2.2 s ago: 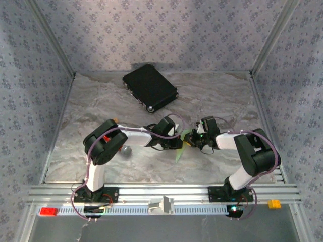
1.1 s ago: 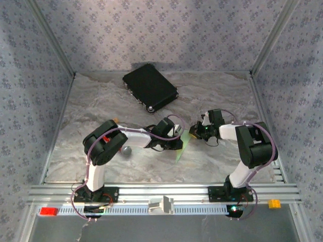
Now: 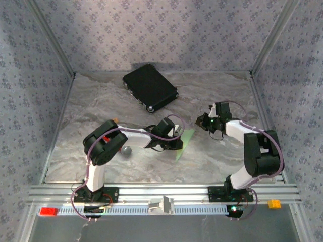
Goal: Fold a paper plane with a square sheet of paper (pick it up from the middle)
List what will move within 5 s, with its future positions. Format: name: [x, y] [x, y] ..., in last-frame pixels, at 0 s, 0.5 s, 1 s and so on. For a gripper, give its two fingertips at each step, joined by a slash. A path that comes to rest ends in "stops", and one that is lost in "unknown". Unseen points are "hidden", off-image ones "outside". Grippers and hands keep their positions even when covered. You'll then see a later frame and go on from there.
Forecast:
robot's left gripper: [182, 148]/[182, 148] [182, 148]/[182, 148] [182, 150]/[182, 150] [185, 154]/[185, 154] [184, 155]/[184, 155] [181, 161]/[181, 161] [181, 160]/[181, 161] [177, 162]/[177, 162] [176, 160]/[176, 160] [184, 145]/[185, 145] [183, 148]/[183, 148]
robot's right gripper: [196, 123]/[197, 123] [185, 137]/[186, 137] stops

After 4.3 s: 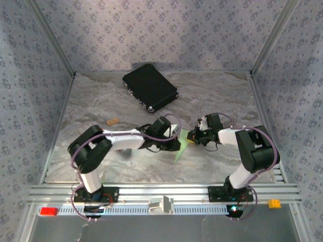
robot's left gripper: [180, 149]/[180, 149] [183, 148]/[183, 148] [183, 148]/[183, 148] [183, 148]/[183, 148] [181, 148]/[182, 148] [177, 141]/[179, 140] [173, 149]/[175, 148] [175, 150]/[178, 149] [175, 150]/[178, 149] [178, 150]/[181, 150] [175, 150]/[178, 149]
robot's right gripper: [187, 138]/[187, 138] [187, 138]/[187, 138] [190, 134]/[190, 135] [194, 128]/[194, 128] [196, 126]/[197, 127] [194, 137]/[197, 139] [187, 145]/[190, 146] [183, 148]/[186, 150] stops

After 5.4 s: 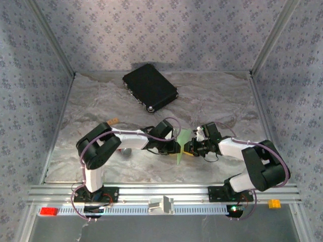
green paper plane: [182, 142] [183, 142] [183, 142] [179, 142] [172, 136] [171, 136] [171, 138] stops
robot's left gripper: [177, 153]/[180, 152] [178, 153]/[180, 152] [180, 152]/[182, 151] [176, 150]/[176, 150] [167, 144]/[167, 144] [166, 145]/[167, 145] [166, 147]/[167, 147] [165, 147]/[170, 147] [165, 144]/[171, 145] [165, 146]/[170, 146] [167, 147]/[170, 147]
robot's right gripper: [183, 150]/[184, 151] [182, 151]/[184, 152] [183, 151]/[184, 152] [185, 148]/[186, 149] [184, 144]/[187, 147] [174, 136]/[179, 139] [175, 138]/[175, 139] stops

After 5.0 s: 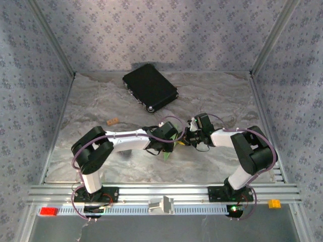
green paper plane: [171, 139] [172, 139] [171, 139] [171, 138] [170, 138] [166, 136] [165, 138] stops
robot's left gripper: [167, 147]/[170, 147] [169, 146]/[171, 147] [168, 147]/[170, 147] [167, 147]/[169, 147] [166, 145]/[166, 145] [163, 144]/[163, 144] [162, 146]/[163, 146] [161, 146]/[163, 146] [159, 146]/[164, 146] [159, 145]/[166, 145] [159, 144]/[167, 144]
robot's right gripper: [176, 140]/[176, 140] [176, 140]/[176, 140] [176, 140]/[176, 140] [176, 139]/[177, 140] [180, 136]/[183, 138] [184, 137]/[187, 139] [184, 137]/[187, 139] [184, 137]/[187, 139] [184, 137]/[187, 139] [185, 137]/[188, 139] [188, 136]/[191, 139]

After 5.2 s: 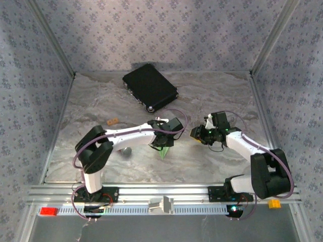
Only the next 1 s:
robot's left gripper: [160, 142]/[168, 141] [117, 122]/[134, 120] [83, 125]/[100, 120]
robot's right gripper: [190, 135]/[194, 138] [211, 112]/[228, 116] [215, 117]/[232, 118]

